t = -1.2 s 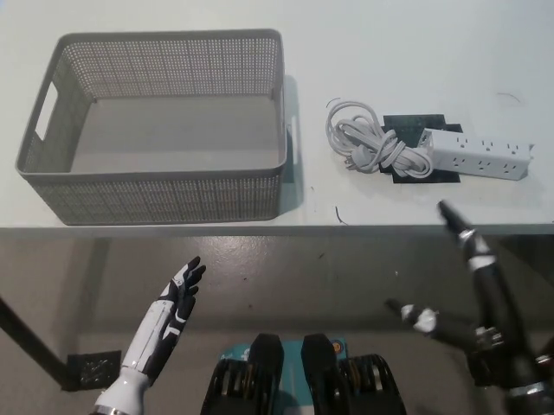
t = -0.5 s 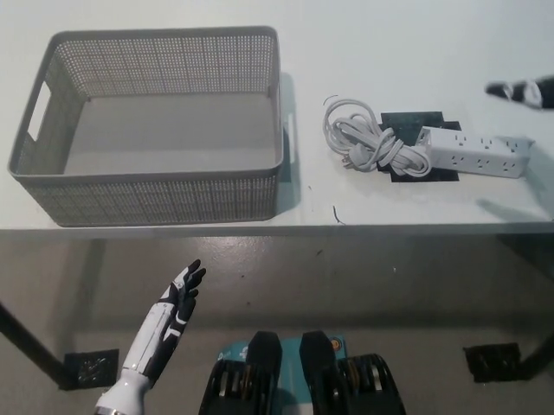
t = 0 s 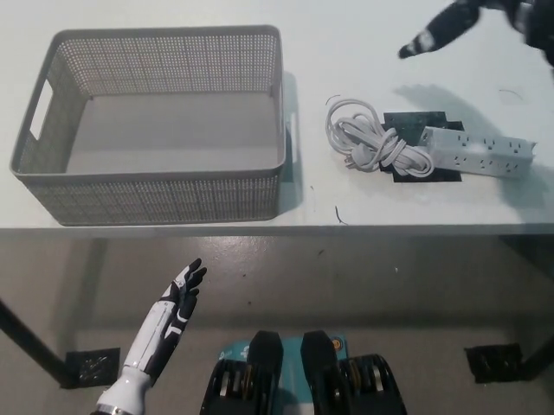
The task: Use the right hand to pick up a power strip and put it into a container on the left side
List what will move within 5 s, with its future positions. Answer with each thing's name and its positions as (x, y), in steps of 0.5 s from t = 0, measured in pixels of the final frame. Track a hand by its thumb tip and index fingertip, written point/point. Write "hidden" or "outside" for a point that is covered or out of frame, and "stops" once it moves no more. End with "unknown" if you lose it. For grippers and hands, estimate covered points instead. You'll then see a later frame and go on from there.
white power strip with bundled cord: (430, 149) (430, 149) (430, 149) (430, 149) (430, 149) (430, 149) (433, 149) (429, 150) (418, 153) (414, 145) (411, 102)
left robot hand: (194, 297)/(200, 259) (195, 297)/(201, 258) (194, 304)/(202, 262) (193, 316)/(201, 274) (194, 319)/(202, 277) (194, 320)/(202, 277) (193, 319)/(201, 275) (193, 317)/(201, 274) (194, 315)/(202, 272) (196, 308)/(203, 265) (198, 299)/(205, 255)
right robot hand: (400, 55)/(411, 0) (362, 112)/(338, 41) (362, 104)/(342, 36) (392, 114)/(376, 48) (401, 136)/(386, 74) (386, 166)/(376, 103) (403, 187)/(399, 127) (403, 186)/(404, 139) (397, 179)/(401, 134) (397, 167)/(404, 123) (388, 124)/(404, 79)

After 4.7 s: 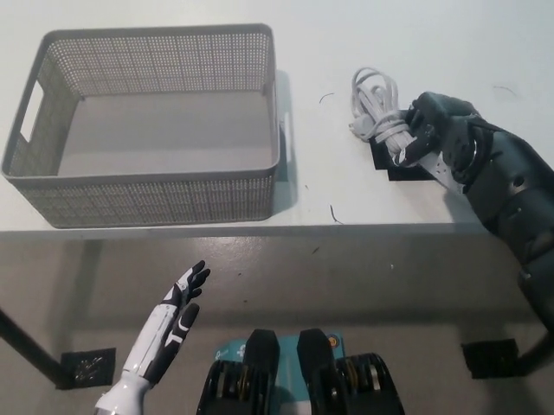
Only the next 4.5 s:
white power strip with bundled cord: (414, 140) (409, 76) (405, 8) hidden hidden (144, 130) (152, 132) (158, 133) stops
left robot hand: (197, 304)/(203, 261) (199, 296)/(207, 252) (200, 297)/(208, 252) (201, 299)/(209, 254) (199, 301)/(208, 256) (205, 303)/(215, 257) (211, 300)/(222, 253) (215, 297)/(226, 252) (216, 299)/(227, 254) (215, 301)/(226, 259)
right robot hand: (397, 162)/(405, 118) (383, 99)/(403, 52) (365, 13)/(385, 3) outside (107, 0)/(130, 0) (75, 15)/(106, 0) outside outside (332, 131)/(358, 19) (331, 260)/(358, 151)

